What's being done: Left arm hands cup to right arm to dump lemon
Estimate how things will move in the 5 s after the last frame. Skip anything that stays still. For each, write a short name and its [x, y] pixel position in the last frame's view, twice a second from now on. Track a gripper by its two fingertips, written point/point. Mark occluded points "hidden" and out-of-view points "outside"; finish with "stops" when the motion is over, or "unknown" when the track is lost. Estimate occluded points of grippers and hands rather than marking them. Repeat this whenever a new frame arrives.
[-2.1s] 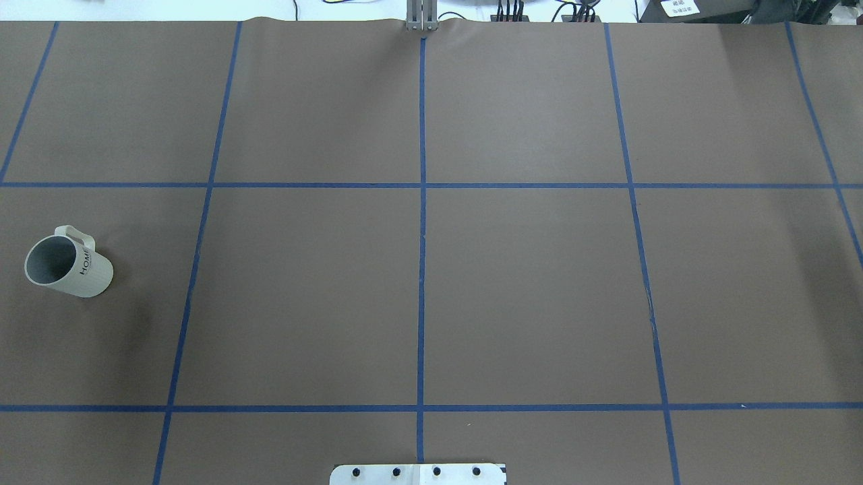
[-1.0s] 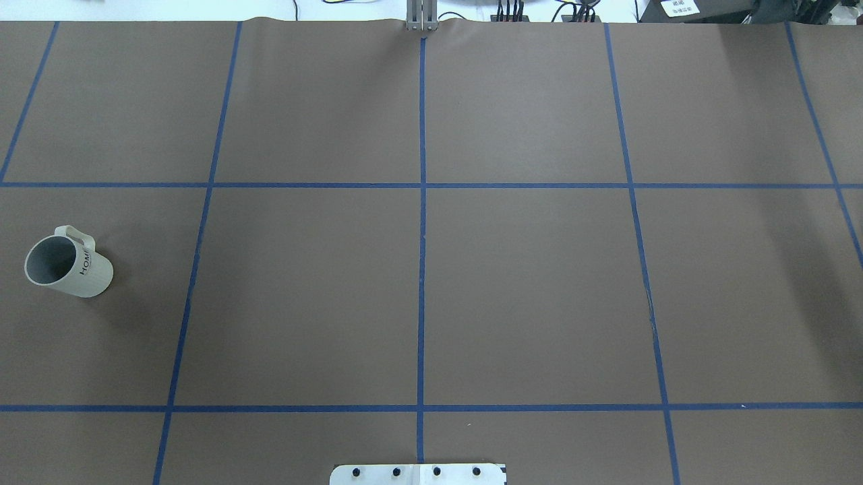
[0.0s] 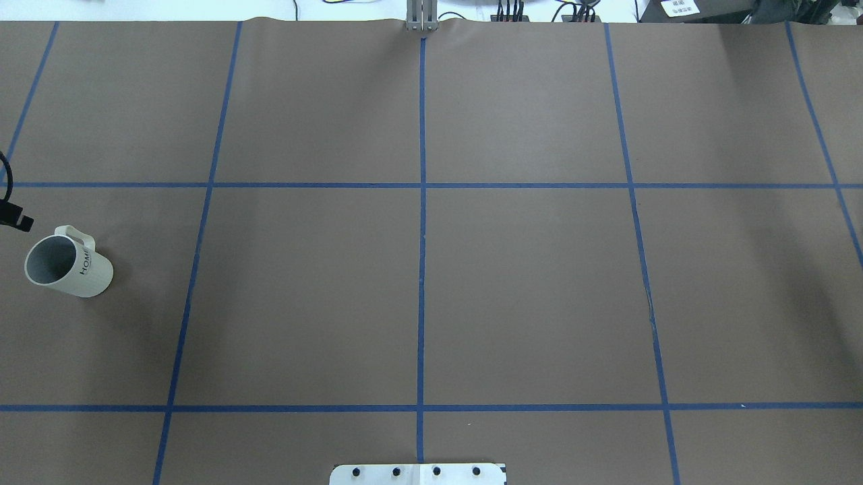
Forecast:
white mug: [70, 264] [70, 264] [70, 264] [75, 258] [98, 226] [152, 145] [215, 102] [285, 101] [343, 105] [391, 110] [409, 119]
robot's left gripper: outside/[31, 225] [4, 236]/[49, 244] [21, 245]/[58, 252] [45, 252]/[53, 254] [56, 222]/[58, 222] [111, 137]/[113, 137] [181, 99]/[183, 98] [254, 106]/[256, 105] [325, 107]/[326, 106] [364, 112]/[366, 111] [380, 123]/[382, 122]
robot's right gripper: outside outside outside outside [844, 97]/outside [714, 70]/[758, 42] [590, 76]/[633, 46] [475, 139]/[521, 107] [424, 170]/[472, 136] [411, 178]/[458, 145] [411, 179]/[457, 145]

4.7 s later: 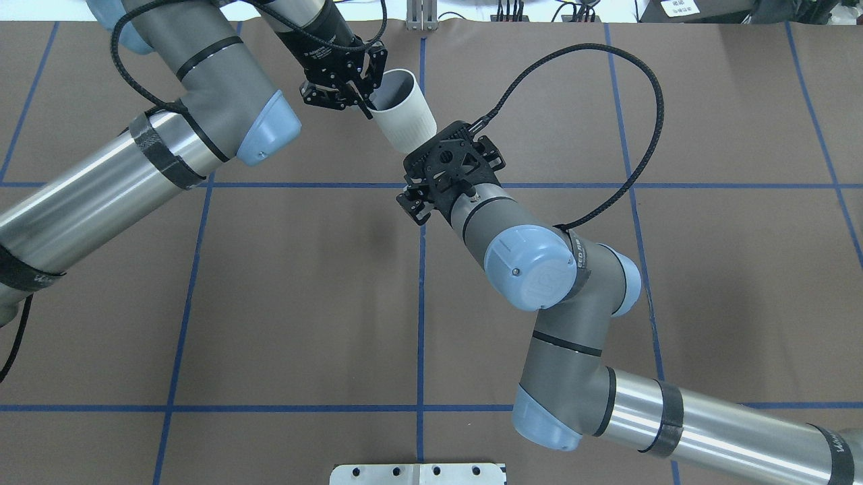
white mug: [402, 112] [414, 124] [421, 131] [424, 134] [425, 135] [425, 136] [429, 137] [429, 142] [429, 145] [440, 140] [541, 124]
robot's left gripper: [371, 114]/[373, 113] [385, 128]/[386, 127] [389, 135]/[391, 134] [394, 141]/[396, 140] [394, 142]/[396, 141] [394, 144]/[396, 142] [398, 146]/[400, 145] [405, 157]/[407, 156] [394, 163]/[423, 147] [371, 153]/[425, 122] [335, 127]/[387, 97]
robot's right gripper: [411, 178]/[457, 145] [411, 179]/[458, 145] [412, 179]/[458, 146] [413, 179]/[459, 146] [414, 179]/[460, 145] [415, 178]/[461, 144] [415, 178]/[461, 145] [414, 177]/[459, 145] [414, 175]/[457, 147] [420, 170]/[463, 143] [515, 149]/[559, 125]

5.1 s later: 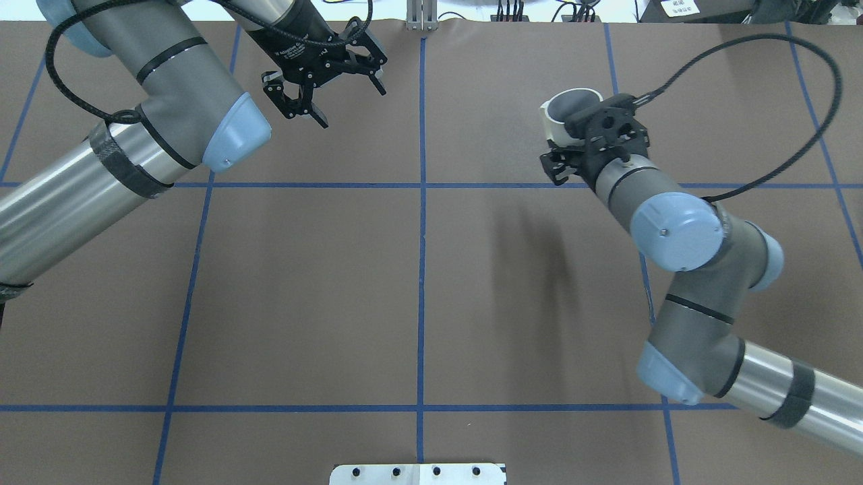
white mug: [574, 119] [701, 140] [844, 194] hidden hidden hidden hidden hidden hidden hidden hidden
robot's left gripper: [329, 123]/[381, 93] [302, 108]/[353, 82] [271, 103]/[321, 84] [272, 102]/[322, 83] [274, 99]/[325, 81] [275, 99]/[326, 81] [276, 98]/[327, 80] [274, 94]/[325, 78] [272, 93]/[323, 78] [280, 99]/[331, 86] [281, 100]/[333, 87]
robot's right gripper: [550, 145]/[595, 124] [678, 161]/[724, 148] [827, 198]/outside outside outside outside outside outside outside outside outside

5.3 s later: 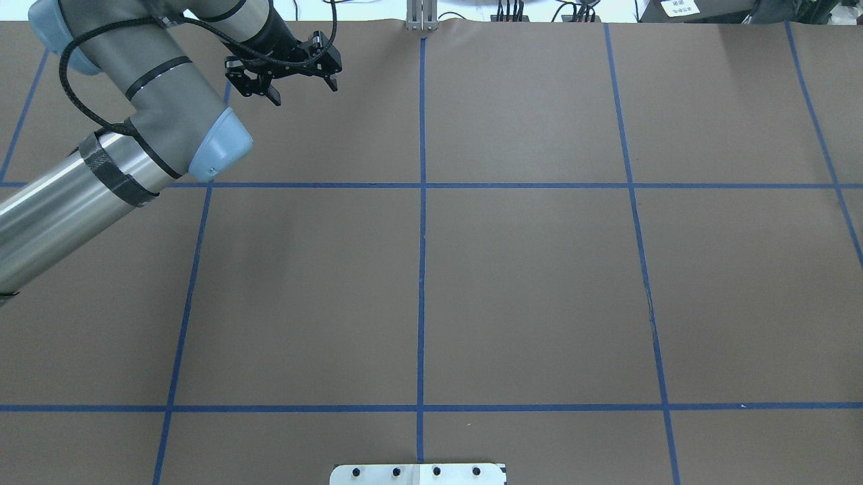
white mug: hidden hidden hidden hidden hidden hidden hidden [843, 75] [735, 92] [626, 109] [540, 123]
robot's left gripper: [282, 100]/[333, 87] [282, 100]/[332, 87] [282, 101]/[333, 88] [282, 102]/[334, 89] [282, 103]/[333, 90] [281, 104]/[332, 91] [279, 105]/[330, 92] [271, 109]/[322, 99] [267, 113]/[317, 103] [271, 112]/[321, 102] [296, 99]/[347, 83]
robot's right gripper: outside outside outside outside outside outside outside [855, 81]/outside [768, 94]/[818, 71] [624, 125]/[670, 100] [503, 153]/[549, 127]

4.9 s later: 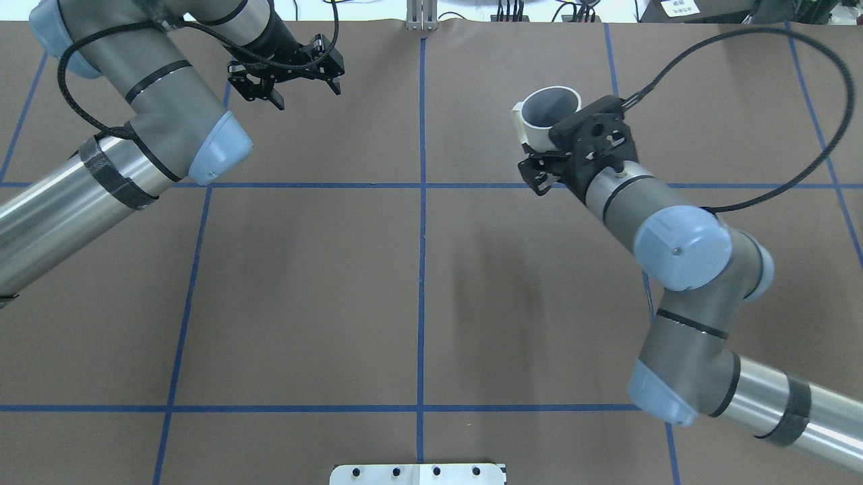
white mug: [549, 121] [517, 127] [485, 133] [483, 138] [481, 139] [481, 139] [481, 139] [481, 139] [481, 139] [465, 115] [441, 81]
robot's left gripper: [286, 104]/[337, 90] [330, 105]/[380, 80] [379, 133]/[430, 100] [404, 148]/[454, 115] [411, 146]/[458, 116] [429, 145]/[471, 119] [441, 149]/[470, 131] [444, 151]/[465, 139] [448, 152]/[460, 145] [454, 149]/[456, 148] [446, 133]/[448, 131]
robot's right gripper: [527, 147]/[572, 121] [477, 156]/[523, 130] [470, 157]/[515, 132] [467, 159]/[511, 134] [466, 160]/[510, 135] [465, 159]/[510, 135] [465, 159]/[510, 135] [465, 159]/[510, 135] [465, 159]/[510, 135] [464, 163]/[514, 135] [468, 164]/[518, 137]

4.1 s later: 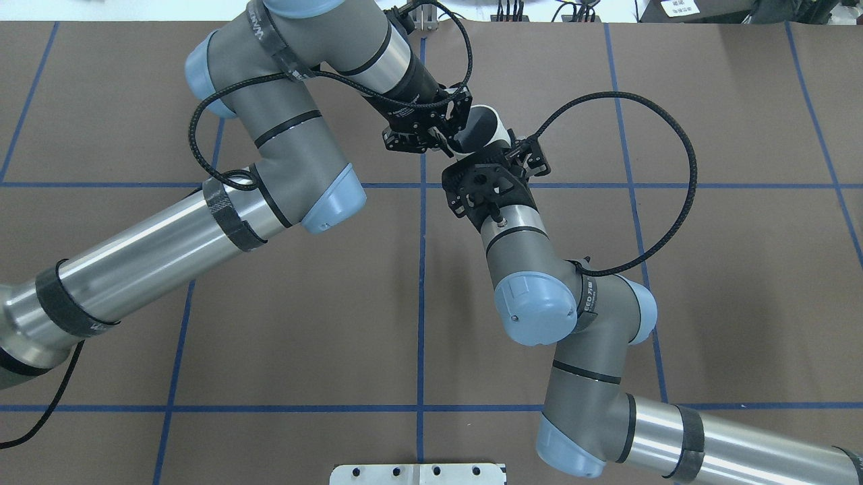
white mug: [481, 139] [458, 105] [434, 71] [401, 39] [307, 17] [221, 29] [147, 84] [72, 139] [51, 197] [68, 249] [70, 257]
robot's left gripper: [450, 152]/[458, 147] [454, 148]/[456, 147] [436, 115]/[438, 114] [372, 40]/[374, 38] [280, 1]/[282, 0] outside [70, 44]/[73, 44] [11, 123]/[13, 122] [18, 202]/[21, 202] [39, 250]/[41, 250] [28, 257]/[59, 253]
robot's right gripper: [465, 159]/[510, 135] [465, 163]/[515, 135] [468, 165]/[518, 137] [464, 160]/[515, 132] [483, 112]/[536, 83] [551, 72]/[602, 51] [662, 67]/[719, 55] [765, 121]/[829, 102] [845, 174]/outside [856, 177]/outside [858, 182]/outside

